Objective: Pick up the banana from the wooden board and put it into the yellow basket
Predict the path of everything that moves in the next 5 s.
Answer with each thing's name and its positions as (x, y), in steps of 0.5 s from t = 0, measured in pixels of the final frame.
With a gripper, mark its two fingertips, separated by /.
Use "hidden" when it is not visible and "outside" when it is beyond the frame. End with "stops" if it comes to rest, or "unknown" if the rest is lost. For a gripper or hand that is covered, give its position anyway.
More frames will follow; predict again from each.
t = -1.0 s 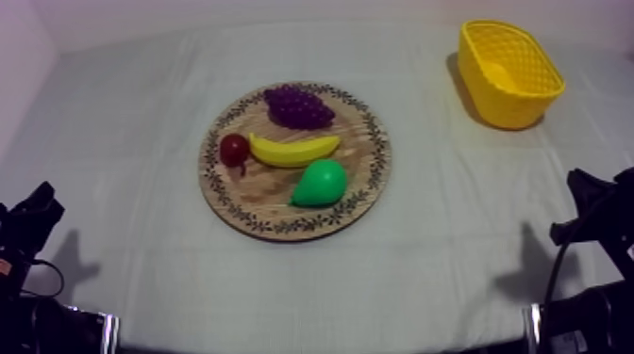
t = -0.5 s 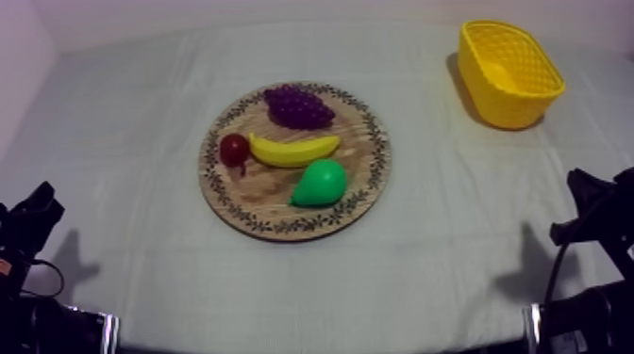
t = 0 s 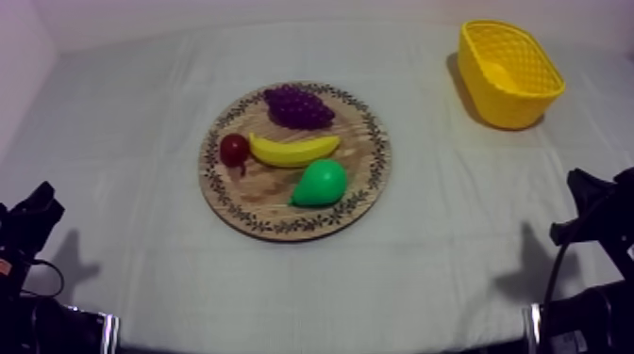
robot's right gripper: (573, 175)/(573, 174) (573, 175)/(573, 174) (568, 175)/(569, 175) (564, 105)/(565, 105) (493, 32)/(494, 32) (365, 27)/(366, 27) (312, 41)/(312, 41) (305, 56)/(311, 44) (301, 92)/(324, 34) (290, 120)/(307, 61) (283, 155)/(295, 106)

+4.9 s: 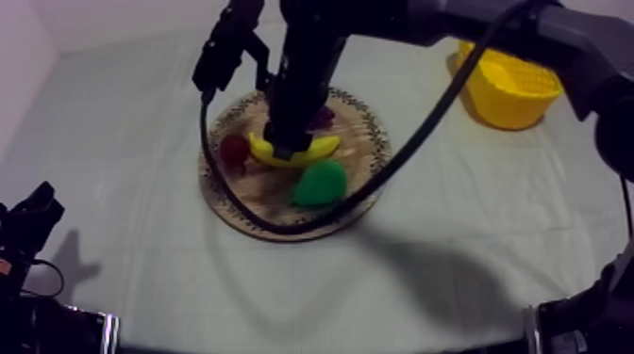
yellow banana: (294, 152) (294, 152) (293, 150) (295, 141) (308, 109) (398, 13) hidden hidden hidden hidden hidden
robot's right gripper: (284, 149)/(297, 98) (281, 167)/(292, 123) (282, 175)/(291, 135) (281, 153)/(286, 134) (294, 123)/(299, 105) (367, 12)/outside outside (523, 8)/(535, 6) (500, 40)/(534, 36) (528, 19)/(558, 17) (586, 49)/(588, 49)

